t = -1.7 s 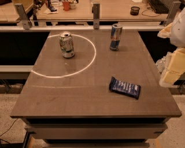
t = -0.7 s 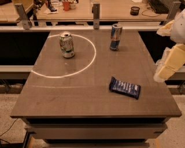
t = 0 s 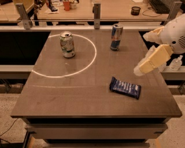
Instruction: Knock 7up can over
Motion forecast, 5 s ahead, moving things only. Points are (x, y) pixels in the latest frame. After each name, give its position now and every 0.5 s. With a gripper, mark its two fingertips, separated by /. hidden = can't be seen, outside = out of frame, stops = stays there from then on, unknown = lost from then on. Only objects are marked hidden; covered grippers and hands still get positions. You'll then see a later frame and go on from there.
robot gripper with yellow fingers: (136, 73)/(144, 36) (114, 67)/(128, 37) (95, 62)/(115, 38) (85, 59)/(108, 38) (77, 57)/(102, 36) (72, 56)/(98, 34) (71, 58)/(95, 36) (68, 61)/(92, 39) (65, 63)/(89, 42) (60, 60)/(85, 41) (55, 58)/(81, 40)

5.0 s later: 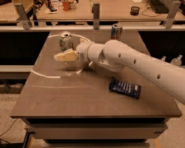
white and green 7up can: (67, 45) (66, 45) (66, 45) (66, 43) (66, 35) (69, 22) (73, 13) (74, 14) (75, 29) (78, 43) (84, 51)
robot gripper with yellow fingers: (55, 58)/(81, 40) (55, 53)/(75, 39) (54, 48)/(69, 38) (56, 46)/(67, 37) (57, 38)/(67, 31) (60, 26)/(69, 19) (64, 20)/(72, 13) (67, 23)/(74, 16) (71, 39)/(76, 31) (77, 53)/(80, 44) (85, 60)/(86, 50)

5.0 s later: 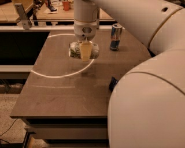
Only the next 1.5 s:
white and green 7up can: (84, 51) (88, 56) (91, 62) (92, 65)
robot gripper with yellow fingers: (85, 60)/(86, 50) (89, 66)/(88, 56) (93, 72)/(91, 61) (94, 76)/(92, 65)

